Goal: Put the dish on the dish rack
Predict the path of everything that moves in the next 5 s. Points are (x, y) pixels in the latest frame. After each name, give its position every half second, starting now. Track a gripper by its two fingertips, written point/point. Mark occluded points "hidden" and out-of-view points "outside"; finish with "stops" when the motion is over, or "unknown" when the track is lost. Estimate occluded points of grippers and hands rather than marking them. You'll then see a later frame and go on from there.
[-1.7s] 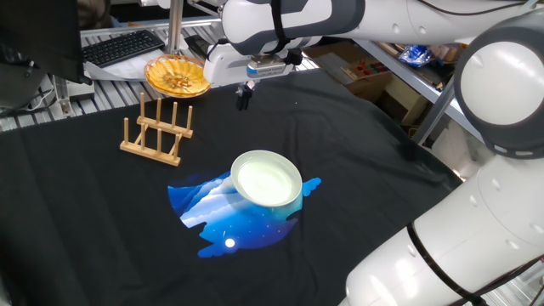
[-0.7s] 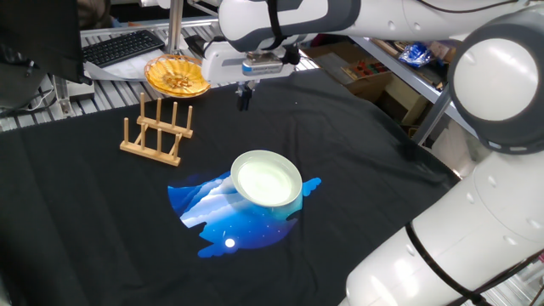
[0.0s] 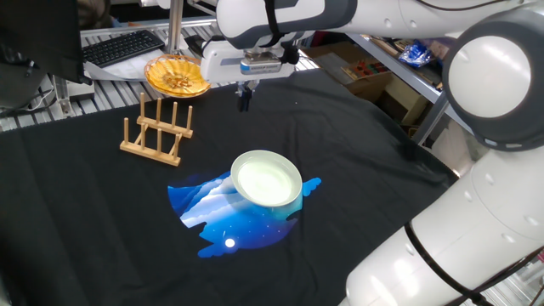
gripper: (243, 110)/(243, 110) (242, 110)/(242, 110) (243, 111)/(243, 111) (243, 111)/(243, 111) (243, 111)/(243, 111) (243, 111)/(243, 111) (242, 110)/(242, 110) (242, 110)/(242, 110) (242, 111)/(242, 111) (242, 111)/(242, 111) (238, 121)/(238, 121)

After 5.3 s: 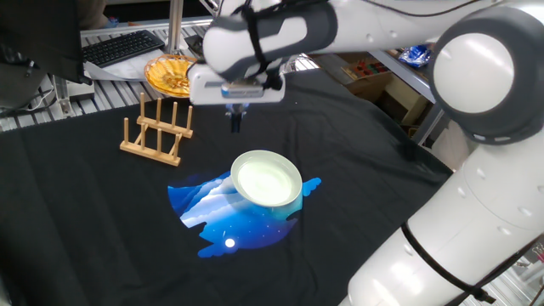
gripper: (235, 130)/(235, 130) (229, 142)/(229, 142) (225, 154)/(225, 154) (224, 160)/(224, 160) (227, 162)/(227, 162) (227, 165)/(227, 165) stops

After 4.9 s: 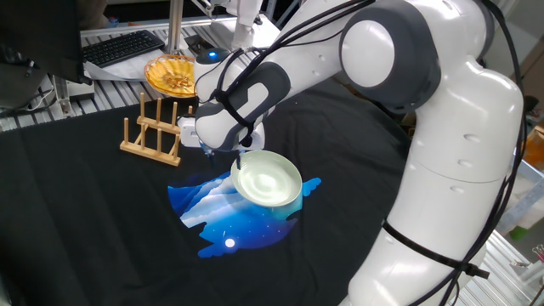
gripper: (226, 167)/(226, 167) (226, 167)/(226, 167) (243, 167)/(212, 167) (247, 170)/(217, 172) (251, 173)/(221, 176) (252, 174)/(223, 178) stops

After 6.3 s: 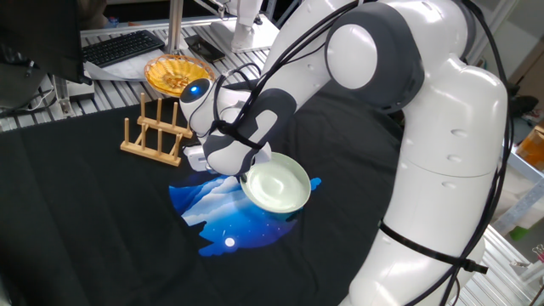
pale green dish: (275, 183) (276, 179) (276, 172) (271, 162) (266, 153) (265, 150) (264, 150) (265, 147) (267, 144) (263, 144) (250, 141)
gripper: (256, 176)/(227, 179) (244, 175)/(243, 175) (244, 169)/(244, 169) (237, 153)/(236, 153) (234, 142)/(233, 142) (234, 135)/(234, 135) (233, 134)/(232, 134) (235, 132)/(234, 132) (236, 132)/(235, 131) (233, 131)/(232, 131) (217, 122)/(216, 122)

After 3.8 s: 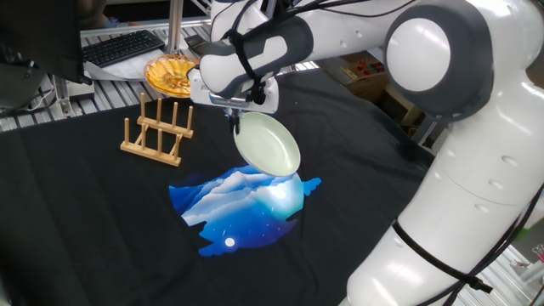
pale green dish: (267, 144) (266, 144) (258, 144) (238, 136) (230, 128) (222, 113) (215, 102) (208, 95) (202, 90) (198, 88) (192, 83)
gripper: (236, 132)/(235, 132) (236, 131)/(235, 131) (226, 129)/(225, 129) (211, 116)/(210, 116) (205, 104)/(204, 103) (198, 89)/(198, 89) (193, 74)/(192, 73) (189, 62)/(188, 62) (187, 57)/(186, 56) (184, 53)/(184, 52) (184, 51)/(183, 50)

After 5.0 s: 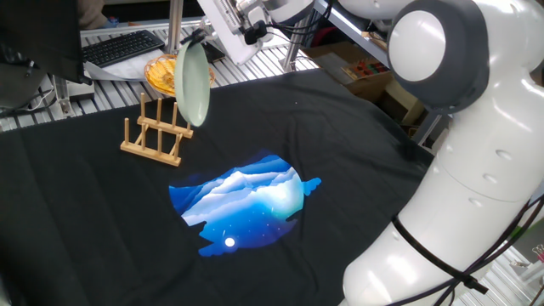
pale green dish: (192, 83) (191, 76) (188, 73) (186, 75) (182, 76) (178, 78) (175, 81) (173, 84) (172, 86) (170, 89) (171, 95)
gripper: (184, 48)/(183, 47) (184, 39)/(184, 38) (183, 37)/(183, 36) (181, 39)/(180, 38) (178, 40)/(178, 39) (175, 43)/(174, 42) (172, 46)/(172, 45) (171, 48)/(170, 48) (169, 52)/(169, 51) (168, 55)/(167, 55) (168, 60)/(167, 59)

